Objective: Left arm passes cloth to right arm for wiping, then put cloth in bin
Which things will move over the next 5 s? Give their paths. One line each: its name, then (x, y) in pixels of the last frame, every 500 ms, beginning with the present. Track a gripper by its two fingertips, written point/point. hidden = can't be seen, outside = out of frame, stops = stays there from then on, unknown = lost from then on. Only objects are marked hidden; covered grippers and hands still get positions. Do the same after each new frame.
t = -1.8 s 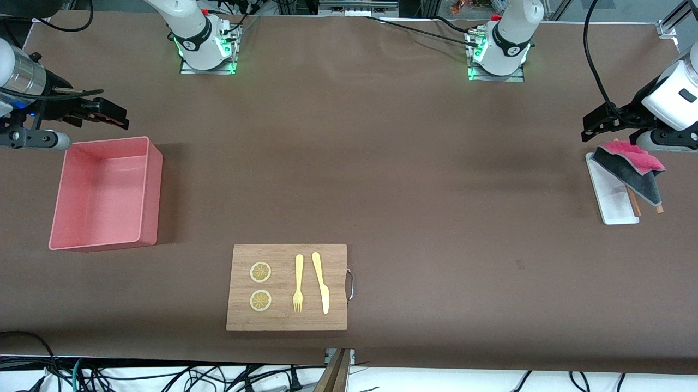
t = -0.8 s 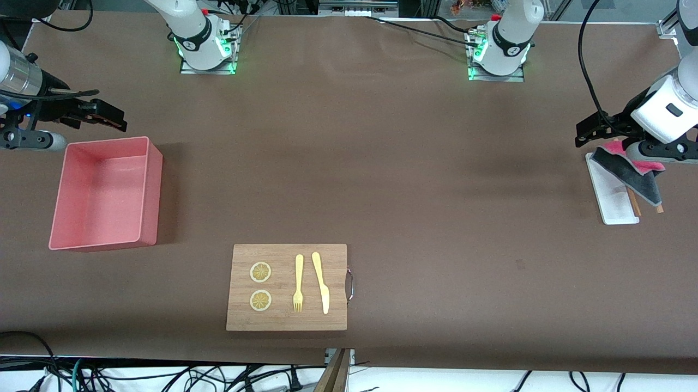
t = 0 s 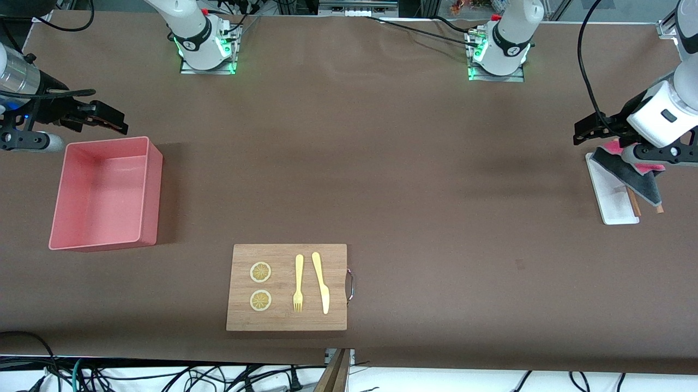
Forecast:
pink and grey cloth: (633, 169) (633, 169) (633, 169) (633, 169) (632, 169) (631, 169) (631, 170) (632, 176) (545, 176) (453, 170) (376, 157)
robot's left gripper: (576, 140)/(619, 143) (599, 147)/(644, 145) (636, 152)/(677, 141) (655, 166)/(686, 146) (646, 170)/(671, 150) (637, 165)/(648, 156) (646, 162)/(646, 162) (652, 152)/(653, 152) (570, 157)/(571, 156) (466, 149)/(467, 148) (362, 132)/(362, 131)
robot's right gripper: (83, 128)/(124, 131) (82, 129)/(123, 132) (73, 130)/(114, 134) (72, 131)/(113, 135) (76, 131)/(116, 135) (76, 132)/(116, 135) (75, 132)/(115, 135) (74, 131)/(114, 135) (81, 139)/(121, 141) (131, 141)/(161, 114) (192, 163)/(201, 125)

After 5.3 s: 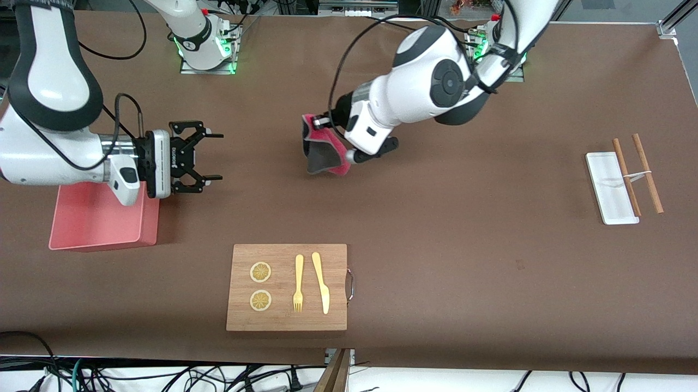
pink and grey cloth: (324, 148) (306, 155) (289, 162) (285, 153) (288, 150) (276, 154) (240, 159) (216, 163) (207, 170) (205, 182) (204, 194)
robot's left gripper: (315, 124)/(316, 124) (279, 95)/(280, 95) (274, 128)/(275, 128) (265, 123)/(265, 123) (265, 123)/(265, 123) (264, 123)/(264, 123) (261, 124)/(272, 118) (317, 144)/(349, 132) (402, 161)/(440, 160) (477, 153)/(520, 163) (550, 139)/(594, 150)
robot's right gripper: (220, 175)/(221, 137) (254, 191)/(253, 156) (267, 176)/(265, 142) (266, 171)/(265, 137) (286, 172)/(288, 139) (277, 171)/(278, 163) (245, 178)/(245, 177) (208, 177)/(209, 176) (189, 177)/(189, 176) (183, 178)/(184, 178) (195, 181)/(196, 181)

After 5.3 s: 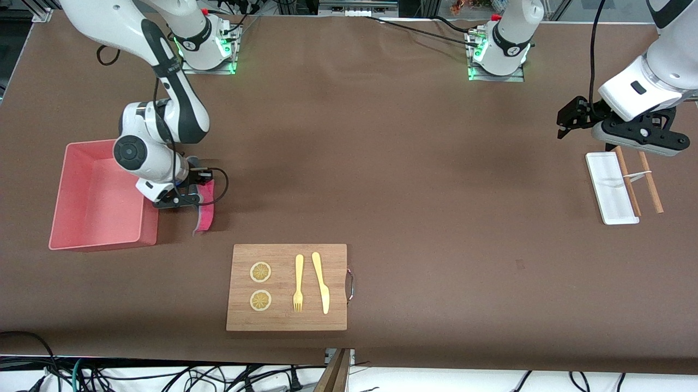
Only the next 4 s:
pink and grey cloth: (203, 200) (235, 193) (274, 187) (273, 184) (224, 189) (179, 193) (145, 198) (130, 201) (119, 203)
robot's right gripper: (201, 183)/(202, 183) (237, 180)/(238, 180) (280, 172)/(281, 172) (271, 175)/(272, 176) (220, 180)/(221, 180) (175, 182)/(175, 182) (146, 184)/(147, 184) (107, 176)/(108, 176) (81, 174)/(99, 169)

